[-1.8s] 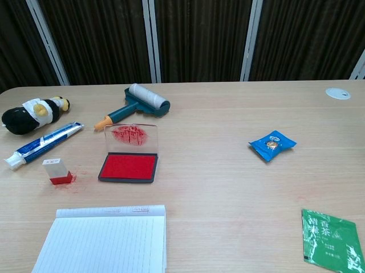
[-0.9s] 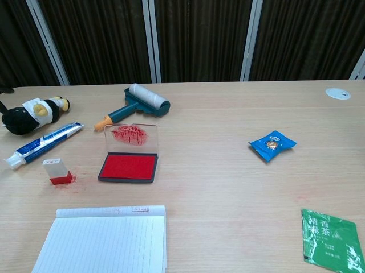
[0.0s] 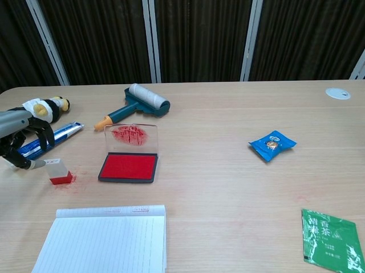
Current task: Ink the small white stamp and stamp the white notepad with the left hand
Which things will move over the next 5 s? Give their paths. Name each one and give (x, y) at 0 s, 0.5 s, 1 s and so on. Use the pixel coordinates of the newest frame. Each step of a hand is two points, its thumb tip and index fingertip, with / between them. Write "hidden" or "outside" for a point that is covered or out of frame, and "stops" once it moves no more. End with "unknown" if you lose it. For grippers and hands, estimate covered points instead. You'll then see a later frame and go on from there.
small white stamp with red base: (58, 172) (58, 172) (58, 172) (58, 171) (64, 162) (91, 144) (111, 151) (115, 158) (116, 159) (116, 161) (115, 154)
left robot hand: (45, 163)/(44, 151) (53, 169)/(49, 159) (55, 167)/(49, 159) (57, 166)/(50, 160) (63, 157)/(57, 150) (90, 139)/(85, 132) (112, 146)/(107, 139) (117, 153)/(111, 147) (119, 157)/(113, 150) (119, 160)/(114, 151) (117, 153)/(111, 145)

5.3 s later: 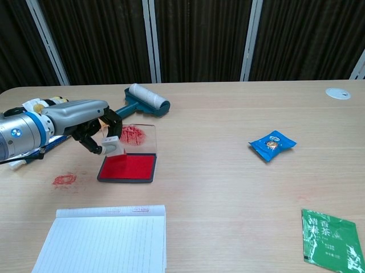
small white stamp with red base: (114, 149) (121, 163) (134, 208) (138, 214) (137, 217) (137, 218) (137, 216) (129, 193) (105, 165) (81, 174) (78, 182)
left robot hand: (115, 148)/(109, 139) (121, 162)/(117, 150) (135, 209)/(130, 197) (140, 215)/(135, 202) (139, 219)/(134, 206) (140, 220)/(135, 207) (139, 218)/(134, 204) (131, 193)/(127, 179) (106, 165)/(102, 152) (82, 173)/(79, 162) (80, 182)/(78, 171)

